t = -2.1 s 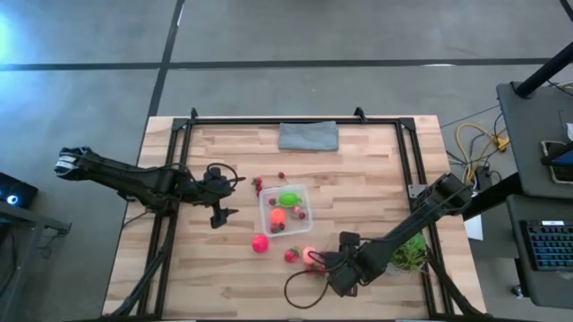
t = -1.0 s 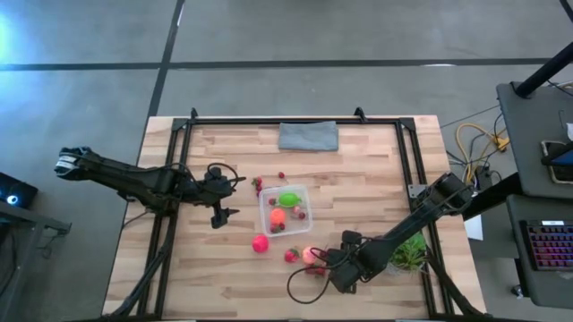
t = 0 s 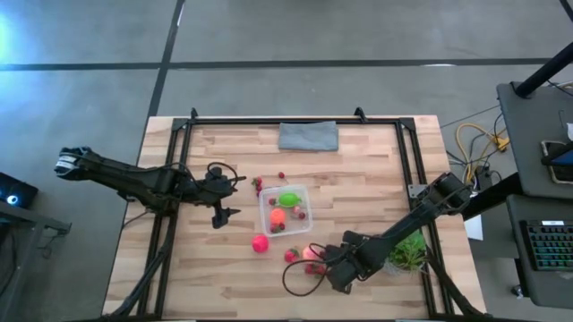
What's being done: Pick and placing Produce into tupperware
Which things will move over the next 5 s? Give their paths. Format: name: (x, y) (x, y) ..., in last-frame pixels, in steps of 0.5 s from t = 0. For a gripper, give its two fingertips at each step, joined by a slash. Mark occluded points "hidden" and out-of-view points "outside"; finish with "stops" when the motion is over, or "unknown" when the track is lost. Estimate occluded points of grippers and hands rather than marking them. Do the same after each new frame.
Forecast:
robot's right gripper: (337, 268)/(340, 258) (336, 268)/(339, 259) (338, 266)/(339, 260) (342, 270)/(344, 265) (342, 272)/(343, 267) (342, 262)/(344, 257) (344, 268)/(348, 258) (339, 261)/(343, 251) (332, 245)/(337, 236) (332, 243)/(338, 233) (343, 261)/(347, 251)

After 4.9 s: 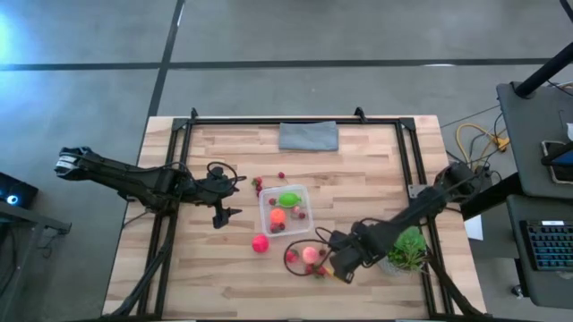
robot's left gripper: (239, 191)/(242, 210) (239, 191)/(242, 210) (240, 192)/(242, 210) (241, 194)/(243, 212) (241, 194)/(243, 212) (241, 194)/(243, 212) (241, 194)/(243, 212) (241, 194)/(243, 212) (241, 194)/(243, 213) (242, 194)/(245, 213) (252, 193)/(252, 212)
robot's right gripper: (341, 259)/(346, 250) (344, 261)/(349, 250) (341, 265)/(347, 250) (339, 265)/(344, 253) (340, 263)/(344, 254) (341, 261)/(343, 256) (341, 267)/(343, 264) (319, 245)/(322, 241) (295, 215)/(299, 211) (298, 210)/(305, 201) (333, 199)/(341, 188)

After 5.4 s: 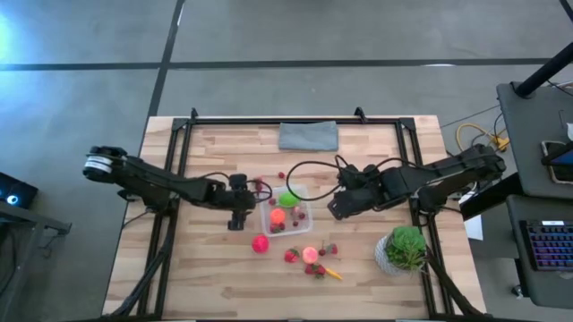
robot's left gripper: (253, 197)/(252, 211) (258, 194)/(258, 205) (262, 189)/(261, 200) (264, 188)/(263, 199) (265, 188)/(264, 199) (265, 189)/(264, 199) (264, 187)/(264, 193) (266, 169)/(267, 176) (271, 170)/(272, 176) (272, 170)/(274, 175) (274, 168)/(276, 174)

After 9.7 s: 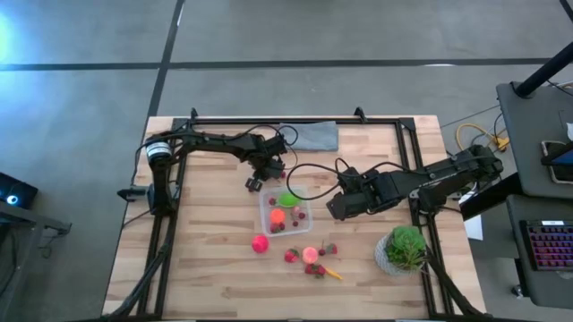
red cherry: hidden hidden (275, 184) hidden hidden (271, 201) stops
robot's left gripper: (270, 173)/(269, 176) (272, 166)/(271, 169) (276, 183)/(275, 187) (276, 202)/(276, 206) (273, 191)/(274, 203) (266, 189)/(268, 203) (242, 185)/(245, 199) (235, 180)/(238, 193) stops
robot's right gripper: (337, 194)/(348, 187) (337, 194)/(348, 187) (338, 195)/(348, 187) (339, 200)/(348, 191) (342, 212)/(350, 201) (348, 234)/(352, 220) (337, 261)/(343, 249) (334, 256)/(339, 244) (333, 255)/(338, 243) stops

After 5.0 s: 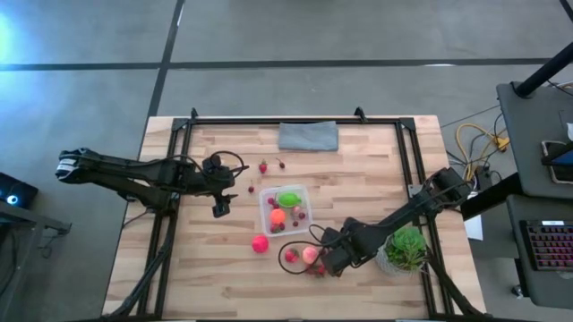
robot's left gripper: (235, 180)/(238, 194) (234, 180)/(238, 193) (234, 180)/(238, 193) (235, 180)/(238, 193) (235, 180)/(238, 193) (235, 180)/(238, 193) (234, 180)/(238, 193) (236, 179)/(238, 193) (241, 189)/(247, 200) (245, 180)/(255, 188) (246, 183)/(255, 191)
robot's right gripper: (332, 251)/(338, 240) (331, 251)/(337, 240) (331, 252)/(336, 241) (331, 250)/(335, 243) (330, 250)/(334, 242) (307, 223)/(312, 215) (287, 207)/(293, 199) (288, 204)/(296, 195) (317, 172)/(328, 164) (336, 155)/(349, 149) (337, 151)/(350, 147)

